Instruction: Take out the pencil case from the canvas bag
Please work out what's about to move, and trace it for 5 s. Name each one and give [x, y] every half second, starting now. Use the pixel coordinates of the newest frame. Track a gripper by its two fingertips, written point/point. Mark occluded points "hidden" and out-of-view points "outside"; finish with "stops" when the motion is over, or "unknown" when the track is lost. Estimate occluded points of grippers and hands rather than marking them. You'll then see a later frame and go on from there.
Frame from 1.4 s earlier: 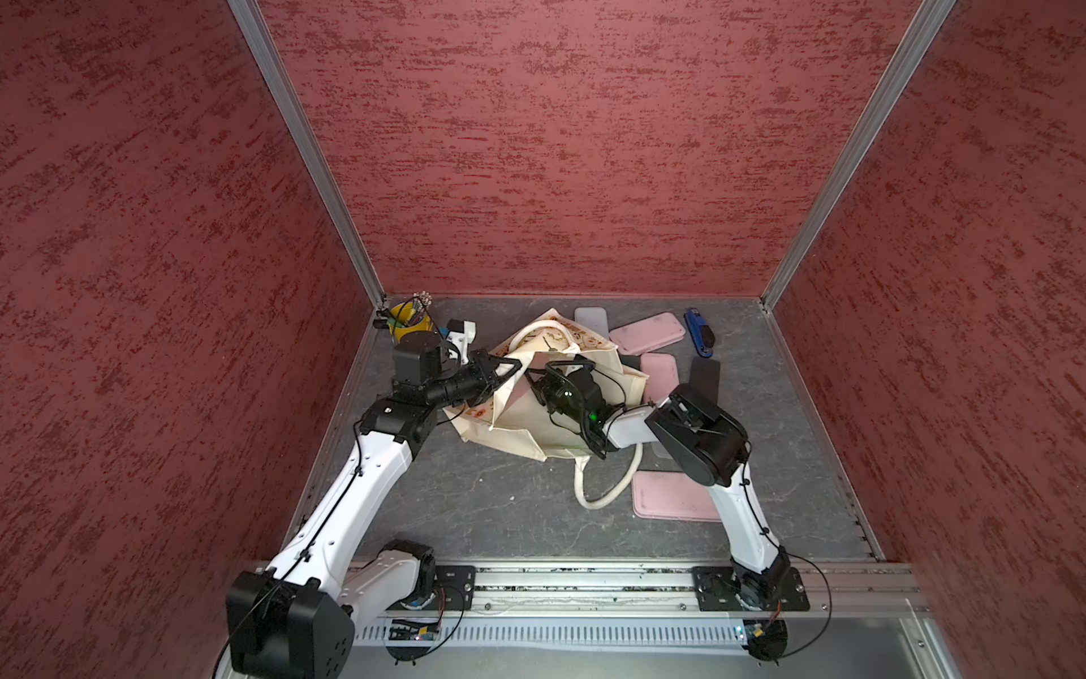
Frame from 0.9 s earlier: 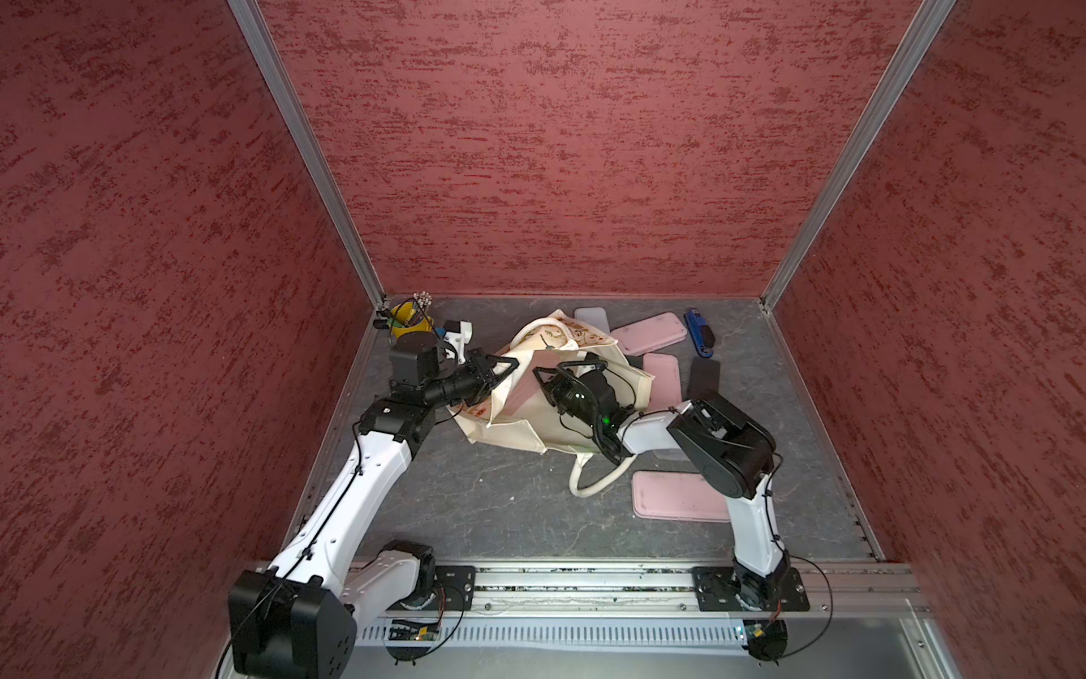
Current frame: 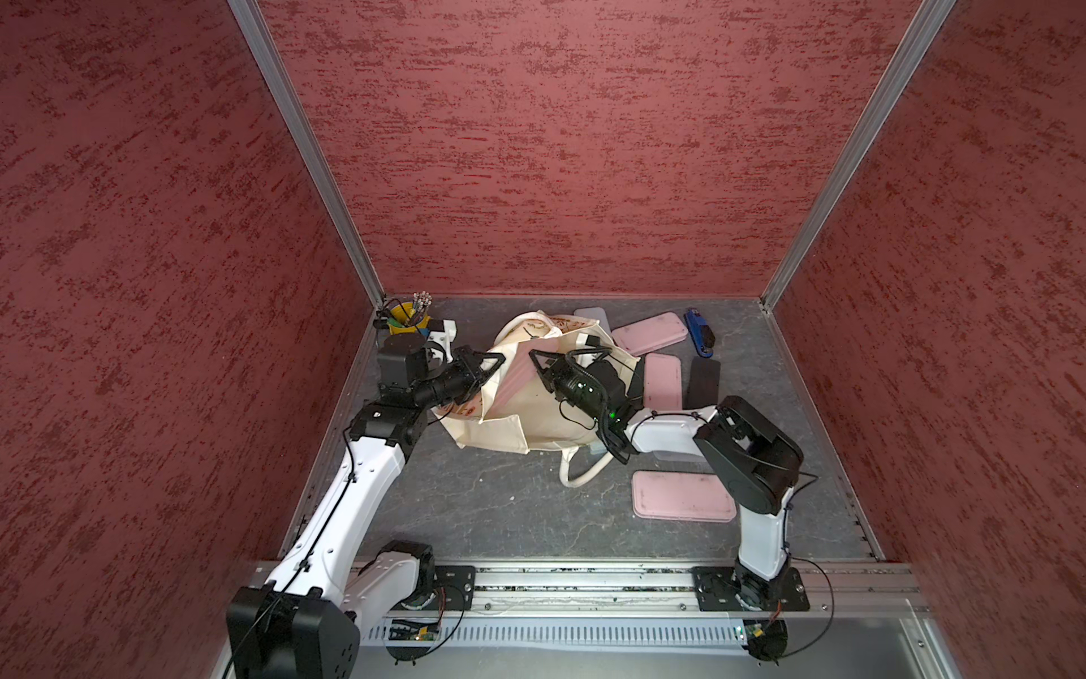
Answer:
cream canvas tote bag: [538, 389] [523, 385] [521, 380] [524, 375] [528, 372] [528, 372] [528, 373] [530, 371] [531, 370] [529, 368] [520, 356]
long dusty-pink pencil case: [526, 375] [531, 365] [572, 356] [616, 392] [641, 437] [618, 470] stops
robot's left gripper: [503, 359]/[504, 358] [494, 354]/[495, 353] [493, 348]/[494, 347] [494, 338]/[494, 337] [494, 337]/[494, 336] [494, 338]/[494, 336] [494, 338]/[495, 337] [499, 337]/[500, 335] [500, 336]/[500, 334] [501, 334]/[501, 333] [459, 323]/[461, 309]
robot's right gripper: [533, 350]/[535, 354] [550, 347]/[552, 350] [588, 338]/[591, 339] [652, 355]/[656, 356] [650, 425]/[656, 428] [630, 447]/[635, 451] [634, 448]/[649, 461] [621, 417]/[636, 425] [586, 404]/[600, 411] [583, 402]/[588, 405] [574, 371]/[574, 371]

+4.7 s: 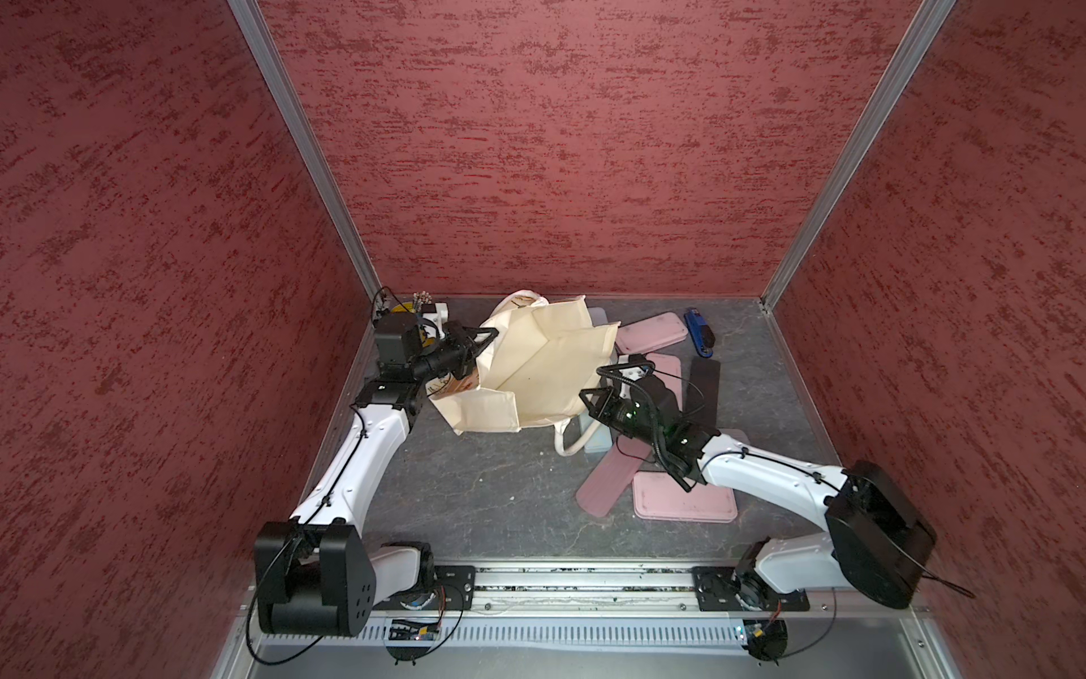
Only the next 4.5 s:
cream canvas tote bag: [528, 367] [514, 349] [501, 336] [499, 333] stops
robot's left gripper: [496, 334]/[497, 332] [429, 323]/[432, 305] [410, 352]/[416, 334] [398, 363]/[406, 345] [377, 401]/[391, 382] [371, 425]/[393, 408] [398, 412]/[422, 403] [418, 395]/[448, 390] [417, 377]/[456, 371] [416, 379]/[456, 373]
robot's right gripper: [580, 393]/[581, 394] [568, 361]/[568, 361] [538, 336]/[549, 342] [558, 318]/[571, 324] [648, 310]/[681, 315] [721, 370]/[757, 383] stops

